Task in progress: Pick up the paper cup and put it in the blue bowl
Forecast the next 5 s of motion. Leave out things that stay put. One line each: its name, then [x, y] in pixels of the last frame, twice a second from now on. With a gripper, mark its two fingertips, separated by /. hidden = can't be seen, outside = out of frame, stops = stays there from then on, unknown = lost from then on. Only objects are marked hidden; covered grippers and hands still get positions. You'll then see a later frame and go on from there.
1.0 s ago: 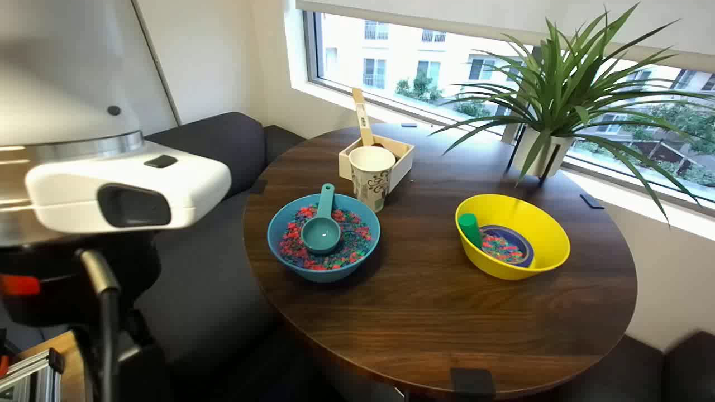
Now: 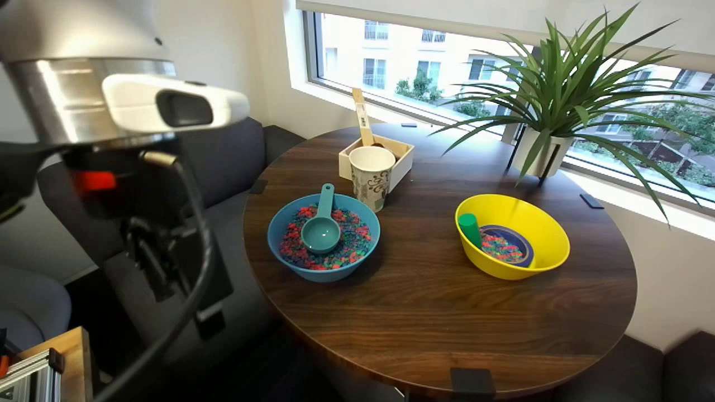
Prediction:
patterned paper cup: [372, 179] [372, 179] [372, 179] [372, 179] [372, 179] [372, 179] [372, 179] [372, 178] [370, 155] [398, 98] [390, 134]
gripper: [211, 342]/[168, 306] [302, 179]/[265, 176] [317, 169]/[280, 165] [337, 164]/[312, 144] [346, 166]/[333, 142] [362, 159]/[351, 133] [378, 191]/[373, 167] [374, 189]/[373, 183] [374, 160]/[374, 160] [405, 100]/[405, 99] [402, 128]/[402, 127]

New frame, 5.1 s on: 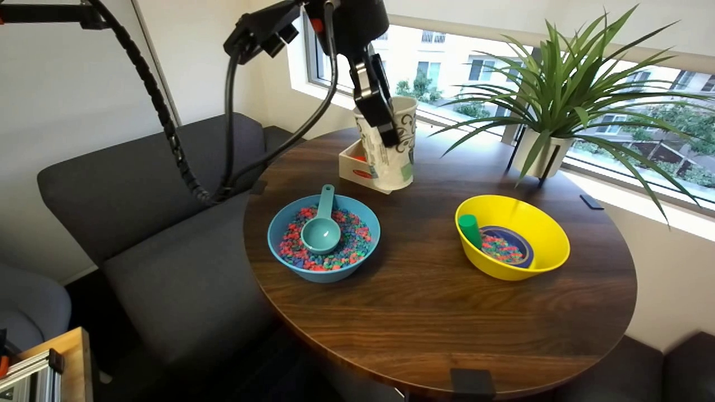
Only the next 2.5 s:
patterned paper cup: [388, 143] [374, 174] [366, 180] [357, 184] [333, 200] [332, 205]
teal measuring scoop: [322, 224] [322, 224] [321, 223] [319, 222] [298, 223] [297, 224]
gripper: [394, 143]/[394, 142] [376, 179]/[376, 178] [380, 189]/[380, 188] [361, 189]/[361, 189] [338, 203]/[338, 202] [342, 215]/[342, 204]

